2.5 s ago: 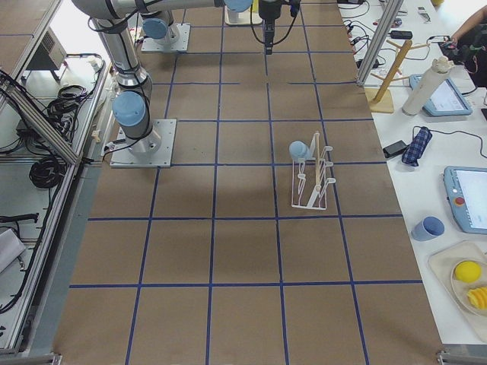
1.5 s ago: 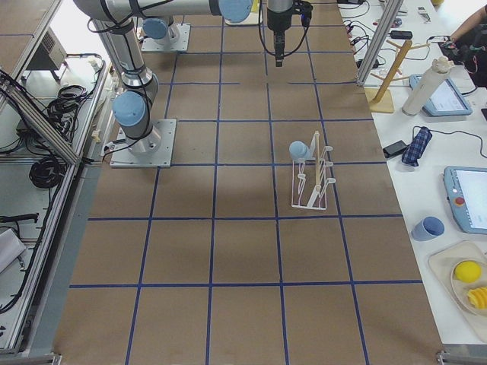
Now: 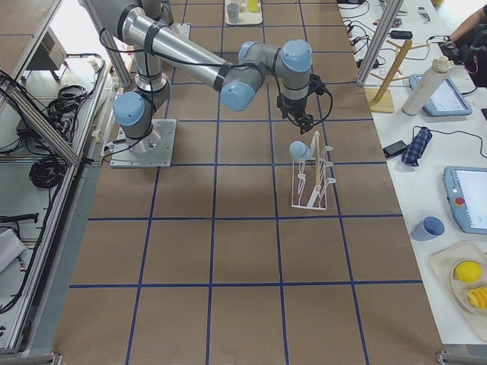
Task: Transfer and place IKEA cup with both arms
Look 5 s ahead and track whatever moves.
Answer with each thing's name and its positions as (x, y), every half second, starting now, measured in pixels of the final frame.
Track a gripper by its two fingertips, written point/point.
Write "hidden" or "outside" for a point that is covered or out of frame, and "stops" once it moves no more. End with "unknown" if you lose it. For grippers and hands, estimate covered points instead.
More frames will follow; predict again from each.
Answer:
light blue cup: (299, 151) (299, 151) (299, 151) (299, 151) (299, 151) (299, 151) (299, 149) (300, 140) hidden hidden hidden
robot's right gripper: (286, 117)/(303, 132) (282, 135)/(301, 148) (281, 141)/(300, 153) (284, 142)/(303, 154) (286, 144)/(305, 155) (288, 145)/(304, 155) (292, 145)/(305, 153) (293, 136)/(308, 144) (283, 121)/(296, 131) (275, 109)/(283, 123) (269, 95)/(272, 111)

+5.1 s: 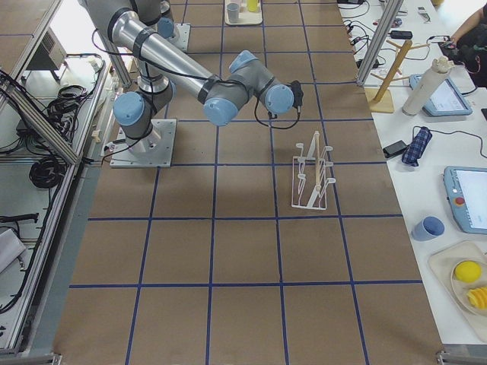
light blue cup: hidden hidden (266, 52) (266, 37) (266, 22) (266, 10) (264, 5) stops
robot's left gripper: outside outside (262, 0)/outside (264, 0)/outside (269, 1)/outside (268, 4)/outside (268, 7)/outside (265, 8)/outside (265, 6)/outside (266, 1)/outside outside
robot's right gripper: (268, 91)/(270, 107) (262, 70)/(259, 86) (263, 49)/(258, 65) (266, 26)/(261, 42) (265, 13)/(260, 29) (260, 6)/(256, 22) (259, 2)/(255, 18) stops

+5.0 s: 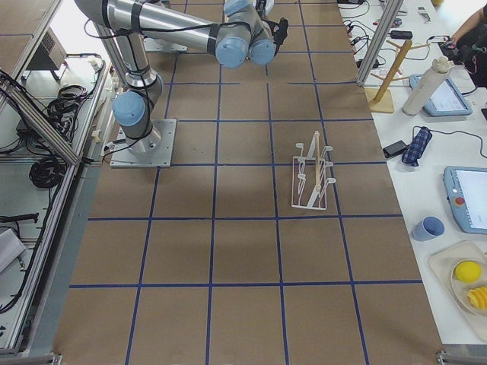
robot's left gripper: outside outside (271, 4)/(271, 3) (275, 6)/(276, 5) (277, 9)/(278, 9) (271, 7)/(271, 7) outside (257, 1)/(257, 2) (256, 6)/(256, 7) (256, 11)/(256, 11) (256, 13)/(255, 14)
robot's right gripper: (259, 2)/(255, 19) outside/(254, 22) outside/(254, 22) outside/(254, 22) (251, 7)/(248, 31) (244, 29)/(243, 52) (251, 48)/(254, 65) (265, 52)/(267, 66) (271, 50)/(272, 63) stops

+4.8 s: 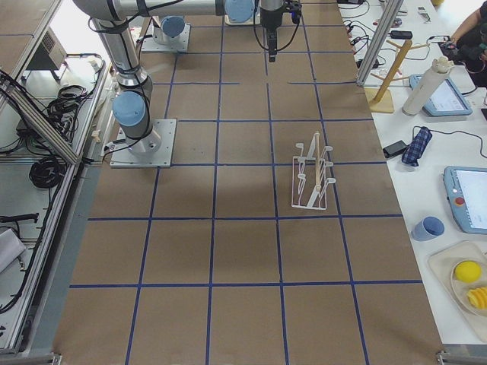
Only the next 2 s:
robot's left gripper: (256, 13)/(256, 13) (255, 10)/(254, 13) outside outside outside

